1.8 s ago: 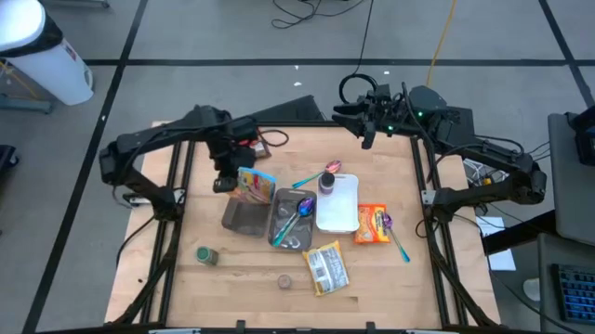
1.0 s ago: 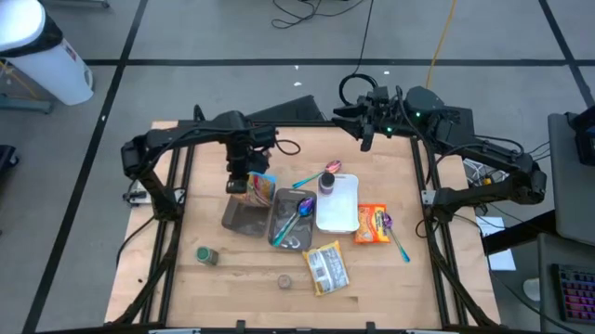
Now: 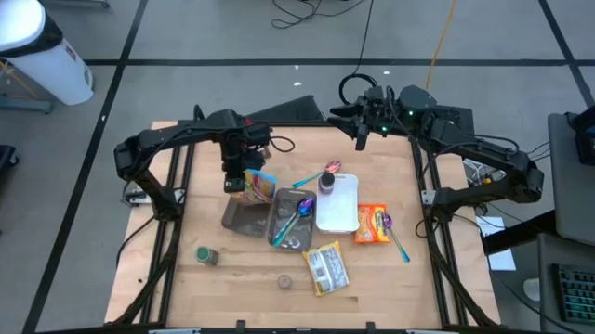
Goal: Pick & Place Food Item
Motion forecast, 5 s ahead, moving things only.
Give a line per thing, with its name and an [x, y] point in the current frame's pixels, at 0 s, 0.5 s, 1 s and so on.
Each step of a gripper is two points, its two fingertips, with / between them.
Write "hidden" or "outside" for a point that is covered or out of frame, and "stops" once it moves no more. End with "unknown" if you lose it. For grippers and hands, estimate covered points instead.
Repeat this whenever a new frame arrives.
yellow and red snack bag: [247, 187] [247, 186] [241, 192] [240, 196] stops
robot's left gripper: [235, 189]/[235, 189] [234, 187]/[234, 187] [228, 194]/[228, 194] [229, 197]/[229, 197] [238, 184]/[238, 186] [235, 171]/[236, 181] [244, 153]/[248, 163] [229, 151]/[234, 158] [250, 176]/[250, 181] [261, 172]/[261, 178] [273, 168]/[270, 172]
robot's right gripper: [328, 118]/[330, 111] [328, 118]/[330, 110] [328, 117]/[330, 110] [327, 117]/[329, 110] [325, 119]/[327, 112] [325, 120]/[327, 113] [325, 120]/[327, 112] [322, 122]/[325, 114] [304, 130]/[307, 126] [283, 155]/[283, 151] [283, 143]/[286, 141]

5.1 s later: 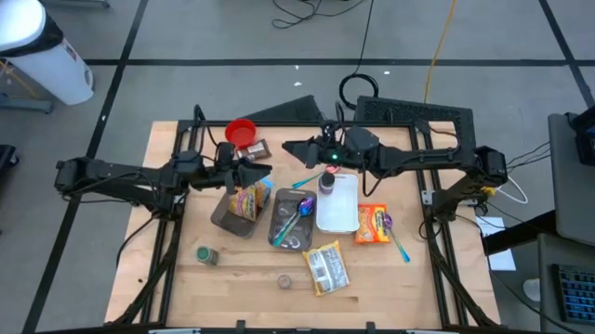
robot's left gripper: [273, 168]/[271, 172] [271, 172]/[266, 176] [271, 192]/[264, 199] [272, 221]/[273, 232] [265, 225]/[267, 236] [261, 227]/[264, 238] [257, 232]/[260, 244] stops
robot's right gripper: [283, 144]/[286, 142] [281, 156]/[283, 154] [287, 234]/[284, 226] [305, 278]/[298, 267] [296, 294]/[288, 274] [283, 304]/[276, 284] [284, 292]/[280, 273] [285, 288]/[281, 269] [286, 286]/[282, 269] [284, 284]/[282, 273] [283, 283]/[281, 275]

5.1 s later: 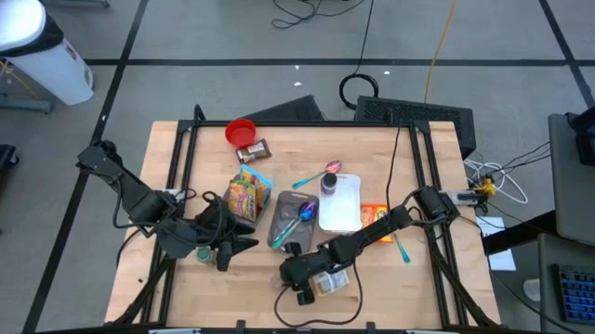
robot's left gripper: [256, 232]/[260, 244] [253, 247]/[256, 258] [260, 282]/[264, 296] [266, 283]/[268, 298] [267, 276]/[271, 289] [279, 251]/[286, 261] [256, 273]/[262, 286] [261, 277]/[267, 291] [262, 274]/[269, 286] [268, 283]/[274, 296] [265, 287]/[271, 303]
robot's right gripper: [282, 286]/[281, 278] [282, 289]/[280, 275] [290, 275]/[288, 259] [311, 250]/[312, 236] [316, 244]/[317, 233] [316, 244]/[316, 233] [314, 223]/[317, 214] [314, 211]/[320, 202] stops

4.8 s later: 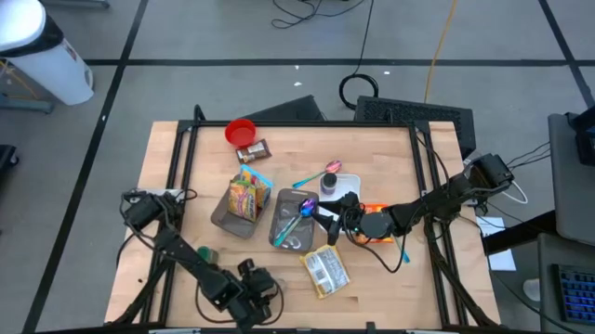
robot's left gripper: [267, 285]/[272, 298] [262, 286]/[271, 310] [259, 289]/[264, 313] [263, 277]/[272, 297] [273, 279]/[281, 298] [281, 280]/[289, 298] [282, 279]/[290, 297] [282, 278]/[289, 296] [281, 277]/[287, 294] [281, 279]/[286, 291] [282, 285]/[286, 298]

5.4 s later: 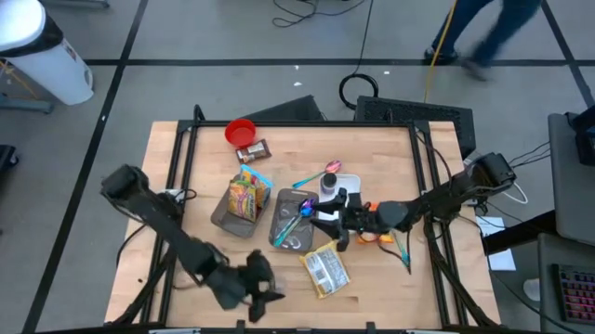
small clear jar: [266, 286] [277, 262] [281, 243] [278, 226] [281, 201] [288, 194] [289, 191] [289, 190] stops
robot's left gripper: [284, 283]/[286, 297] [288, 258]/[290, 269] [290, 252]/[291, 263] [276, 231]/[277, 242] [280, 202]/[280, 214] [291, 199]/[290, 211] [288, 192]/[289, 204] [288, 191]/[289, 203] [288, 192]/[289, 204] [288, 191]/[289, 205] [288, 187]/[289, 202]
robot's right gripper: [309, 219]/[310, 207] [326, 226]/[322, 211] [314, 231]/[308, 215] [289, 211]/[284, 197] [284, 204]/[283, 190] [283, 199]/[284, 185] [284, 200]/[284, 186] [284, 197]/[284, 187] stops

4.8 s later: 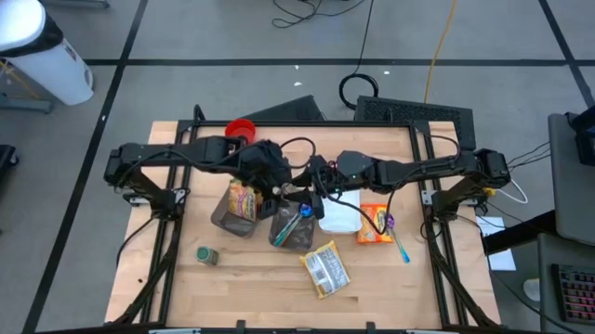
small clear jar: [289, 188] [300, 180] [320, 184] [341, 191] [351, 196] [349, 191] [343, 189] stops
robot's left gripper: [289, 189]/[290, 204] [283, 182]/[284, 197] [268, 175]/[269, 191] [266, 180]/[268, 197] [271, 190]/[273, 202] stops
robot's right gripper: [284, 197]/[285, 188] [296, 185]/[297, 175] [326, 174]/[330, 165] [332, 197]/[336, 189] [340, 199]/[344, 191] [340, 191]/[346, 183] stops

